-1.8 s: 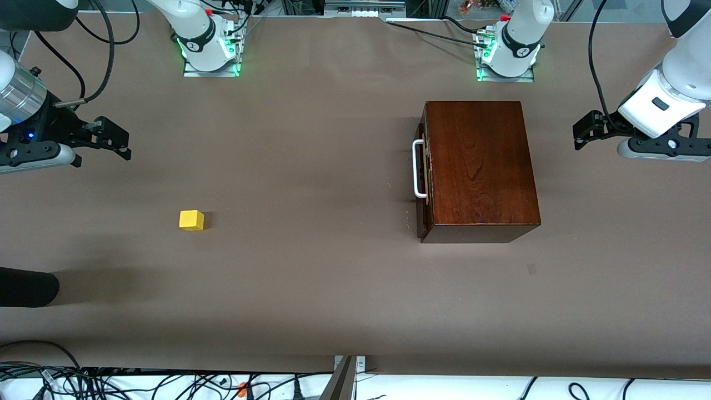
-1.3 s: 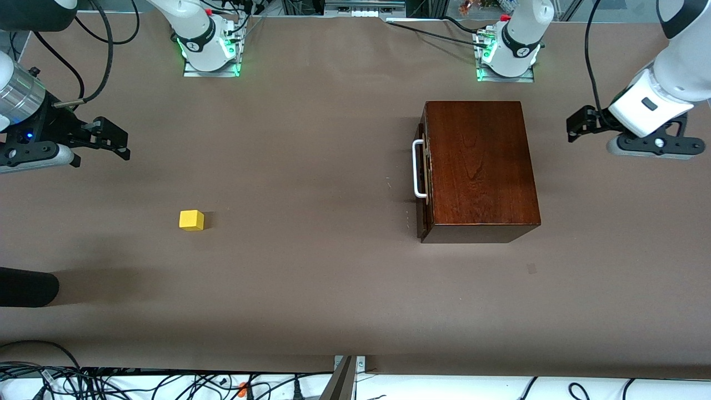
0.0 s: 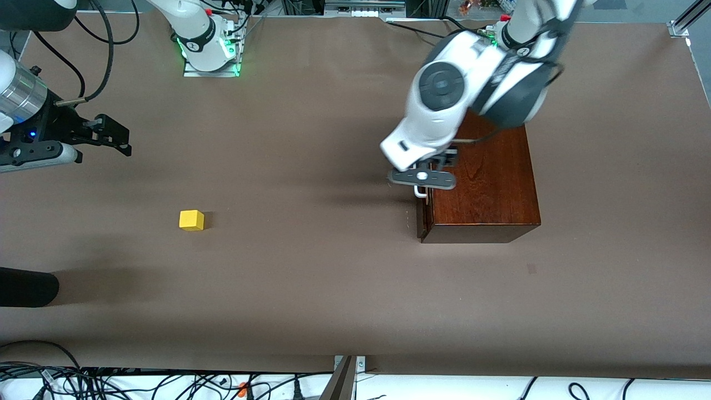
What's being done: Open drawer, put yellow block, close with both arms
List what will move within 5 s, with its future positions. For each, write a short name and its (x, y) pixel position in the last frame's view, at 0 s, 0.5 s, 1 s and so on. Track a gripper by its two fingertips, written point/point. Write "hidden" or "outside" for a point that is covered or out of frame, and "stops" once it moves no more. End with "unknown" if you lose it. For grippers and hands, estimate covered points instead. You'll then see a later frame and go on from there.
wooden drawer with white handle: (469, 169) (469, 169) (465, 169) (459, 169) (453, 169) (444, 169) (438, 169) (436, 169) (433, 169) stops
robot's left gripper: (400, 161)/(437, 166) (383, 168)/(416, 172) (389, 170)/(421, 172) (388, 173)/(417, 174) (371, 174)/(401, 174) (356, 173)/(387, 173) (353, 172)/(384, 172) (351, 172)/(382, 172) (349, 172)/(380, 172) (347, 168)/(378, 168) (329, 154)/(360, 156)
robot's right gripper: (82, 158)/(127, 152) (82, 158)/(127, 152) (85, 158)/(130, 152) (90, 158)/(135, 151) (89, 158)/(135, 151) (89, 158)/(134, 151) (84, 168)/(128, 163) (92, 183)/(133, 178) (133, 214)/(167, 209) (158, 219)/(189, 214) (172, 221)/(201, 216)

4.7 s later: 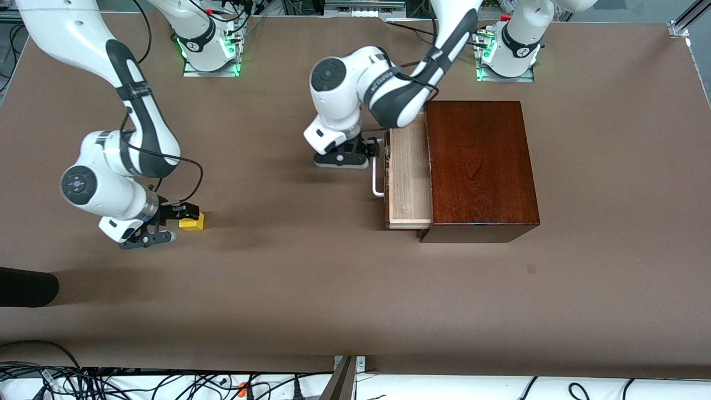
yellow block: (191, 220) (188, 222) (186, 224) (183, 227) (207, 221) hidden (381, 151) (403, 137) (407, 141) (405, 147) (402, 152)
robot's left gripper: (338, 159)/(368, 160) (328, 157)/(360, 158) (399, 155)/(440, 155) (503, 158)/(549, 161) (555, 165)/(601, 172) (556, 156)/(601, 160) (558, 155)/(603, 159) (559, 152)/(604, 156) stops
robot's right gripper: (164, 222)/(194, 217) (174, 221)/(201, 215) (183, 225)/(199, 221) (174, 230)/(191, 225) (235, 218)/(252, 204) (323, 191)/(333, 173) (377, 157)/(382, 139) (402, 148)/(405, 131) (408, 147)/(411, 131) (406, 156)/(407, 140) (402, 162)/(403, 147)

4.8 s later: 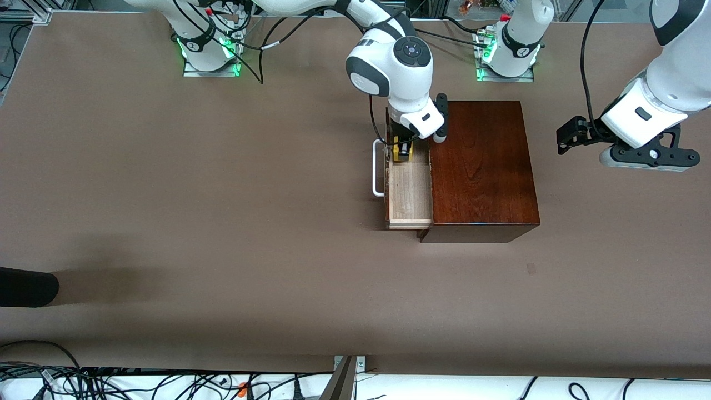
yellow block: (402, 151) (402, 152) (402, 152) (402, 152) (402, 152) (402, 152) (402, 152) (402, 152) (412, 153) (424, 153) hidden
wooden drawer with white handle: (429, 169) (429, 169) (429, 169) (429, 169) (429, 169) (429, 169) (429, 169) (429, 169) (440, 169) (453, 169) (463, 169)
robot's left gripper: (561, 150)/(606, 153) (562, 149)/(607, 153) (569, 148)/(614, 151) (559, 142)/(603, 146) (494, 109)/(531, 128) (407, 106)/(431, 136) (348, 124)/(355, 155) (359, 145)/(357, 174) (386, 158)/(383, 188) (406, 161)/(404, 191) (414, 161)/(413, 192)
robot's right gripper: (403, 160)/(404, 144) (401, 165)/(402, 146) (400, 161)/(403, 133) (330, 147)/(346, 114) (204, 167)/(242, 137) (97, 166)/(146, 141) (71, 128)/(116, 116) (70, 122)/(116, 117) (72, 129)/(119, 126) (75, 135)/(121, 132) (76, 135)/(122, 132)

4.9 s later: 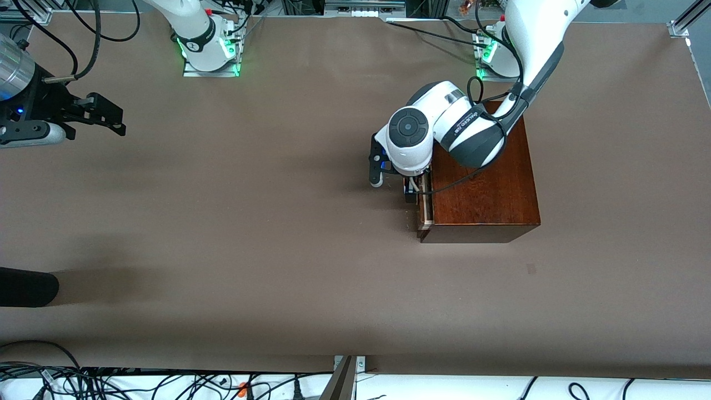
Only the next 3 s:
robot's left gripper: (414, 161)/(412, 192) (416, 162)/(415, 193) (424, 161)/(424, 192) (423, 147)/(431, 181) (491, 141)/(521, 172) (562, 160)/(610, 174) (590, 156)/(639, 158)

